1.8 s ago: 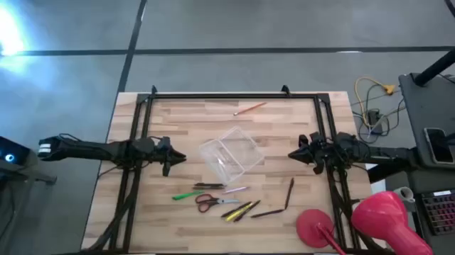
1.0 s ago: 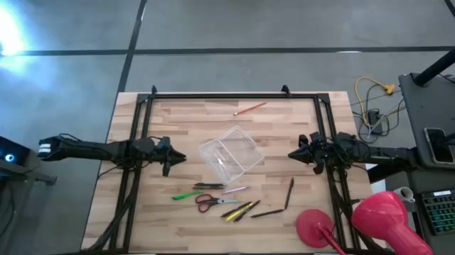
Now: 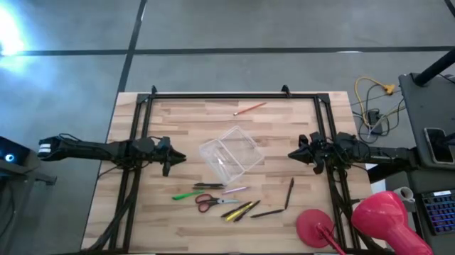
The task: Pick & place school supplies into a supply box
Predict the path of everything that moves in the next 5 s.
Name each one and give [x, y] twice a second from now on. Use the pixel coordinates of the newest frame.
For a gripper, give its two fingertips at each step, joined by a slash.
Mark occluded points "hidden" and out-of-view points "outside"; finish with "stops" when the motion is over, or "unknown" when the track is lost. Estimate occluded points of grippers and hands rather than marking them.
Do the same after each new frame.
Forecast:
robot's right gripper: [288, 156]/[288, 156] [288, 144]/[288, 144] [284, 135]/[284, 135] [268, 169]/[268, 169] [251, 198]/[251, 198] [223, 207]/[224, 202] [202, 216]/[203, 208] [200, 208]/[199, 202] [205, 207]/[205, 200] [210, 204]/[210, 199] [209, 206]/[209, 203]

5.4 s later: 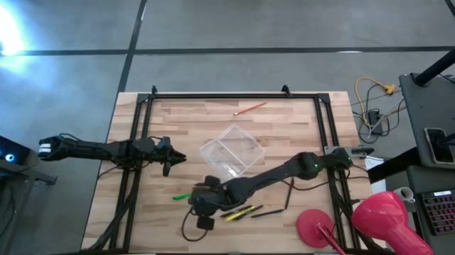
clear plastic supply box: [232, 153] [232, 153] [232, 154] [232, 155] [231, 155] [230, 156] [228, 156] [225, 156] [223, 156] stops
red-handled scissors: [207, 199] [208, 158] [220, 147] [217, 156] [217, 159] [218, 162] [214, 162] [210, 162] [207, 161] stops
robot's left gripper: [185, 158]/[186, 161] [185, 158]/[186, 161] [185, 158]/[186, 161] [186, 158]/[186, 161] [185, 158]/[186, 161] [185, 159]/[186, 160] [185, 159]/[186, 160] [186, 161]/[187, 162] [187, 161]/[187, 161] [181, 178]/[181, 180] [180, 194]/[180, 196]
robot's right gripper: [198, 206]/[198, 203] [202, 155]/[204, 152] [218, 146]/[220, 144] [212, 158]/[216, 156] [209, 148]/[212, 146] [221, 164]/[223, 162] [208, 163]/[210, 161] [214, 154]/[216, 151] [222, 155]/[224, 152] [236, 169]/[237, 166] [240, 180]/[241, 177]

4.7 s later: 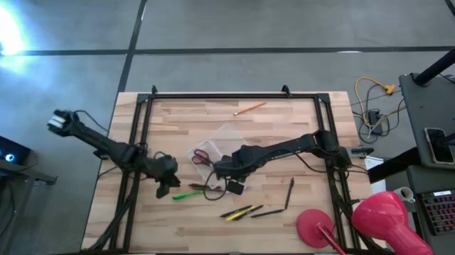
green pen: [188, 195] [188, 195] [188, 195] [188, 195] [191, 186] hidden hidden [205, 166] stops
robot's left gripper: [180, 184]/[180, 186] [183, 196]/[183, 202] [190, 193]/[190, 201] [188, 198]/[188, 198] [180, 182]/[180, 183] [203, 163]/[202, 163] [205, 168]/[203, 171] [198, 154]/[200, 159] [193, 159]/[195, 161] [192, 161]/[195, 163] [193, 149]/[196, 150]
robot's right gripper: [238, 174]/[240, 171] [242, 183]/[244, 180] [255, 181]/[257, 178] [263, 179]/[265, 176] [261, 177]/[263, 174] [257, 176]/[258, 173] [257, 177]/[259, 174] [252, 167]/[254, 165] [245, 126]/[246, 122] [249, 112]/[248, 106] [246, 114]/[246, 106]

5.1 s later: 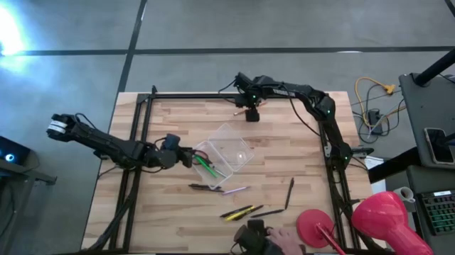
red-handled scissors: [206, 161] [206, 161] [206, 161] [206, 161] [206, 161] [206, 161] [206, 161] [206, 161] [206, 161] [208, 161] [217, 159]
green pen: [205, 166] [205, 166] [205, 166] [205, 166] [205, 166] [205, 166] [205, 166] [205, 166] [206, 166] [209, 166] [219, 163]
orange pencil: [250, 109] [250, 109] [247, 110] [242, 112] [236, 118] [225, 144] [213, 166] [213, 166] [214, 166] hidden [230, 150]
robot's left gripper: [193, 149]/[196, 150] [193, 149]/[195, 150] [192, 149]/[195, 151] [192, 149]/[195, 151] [191, 149]/[194, 151] [183, 145]/[186, 148] [183, 151]/[185, 153] [183, 160]/[186, 163] [191, 171]/[193, 174] [205, 180]/[207, 183] [224, 181]/[226, 184]
robot's right gripper: [246, 114]/[246, 106] [247, 114]/[247, 107] [249, 114]/[249, 112] [245, 108]/[245, 108] [230, 118]/[230, 118] [211, 148]/[211, 148] [206, 160]/[206, 160] [206, 160]/[207, 159] [208, 162]/[211, 158] [225, 161]/[227, 156] [238, 164]/[239, 159]

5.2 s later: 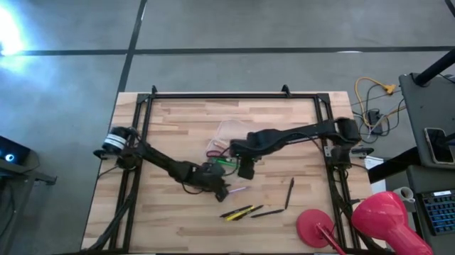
slim black pen: [289, 193] [289, 193] [289, 193] [286, 191] [268, 177] [250, 164] [235, 154] [229, 158] stops
robot's left gripper: [224, 183]/[226, 187] [220, 184]/[222, 188] [214, 179]/[216, 183] [209, 174]/[211, 178] [202, 170]/[203, 175] [188, 168]/[190, 172] [192, 170]/[194, 173] [196, 171]/[198, 174] [206, 176]/[206, 181] [212, 184]/[212, 189] [210, 189]/[210, 189]
robot's right gripper: [243, 163]/[244, 157] [258, 164]/[260, 159] [284, 184]/[289, 181] [288, 193]/[293, 192] [284, 193]/[289, 192] [270, 178]/[270, 178] [234, 157]/[234, 157] [227, 161]/[230, 157] [236, 157]/[239, 150] [243, 153]/[247, 146] [253, 152]/[258, 145]

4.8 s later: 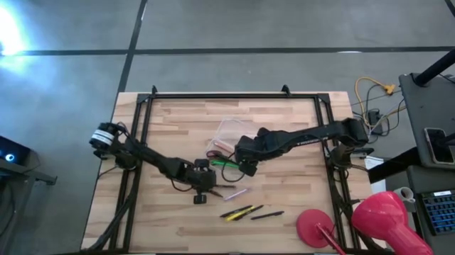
thick black pen: [220, 186] [219, 189] [226, 191] [227, 190] [226, 188] [224, 187] [225, 175] [228, 163] [227, 170] stops
robot's left gripper: [210, 186]/[210, 188] [209, 183]/[209, 183] [216, 178]/[216, 178] [229, 184]/[226, 190] [235, 192]/[231, 199] [228, 192]/[228, 193] [230, 180]/[230, 181] [234, 159]/[233, 160] [228, 157]/[227, 166] [218, 154]/[220, 163] [219, 154]/[220, 163]
robot's right gripper: [248, 155]/[252, 148] [265, 155]/[269, 148] [278, 183]/[282, 177] [278, 188]/[282, 182] [278, 188]/[282, 181] [277, 185]/[281, 179] [276, 183]/[280, 177] [274, 180]/[278, 174] [283, 204]/[283, 195] [277, 222]/[274, 214] [272, 219]/[272, 212]

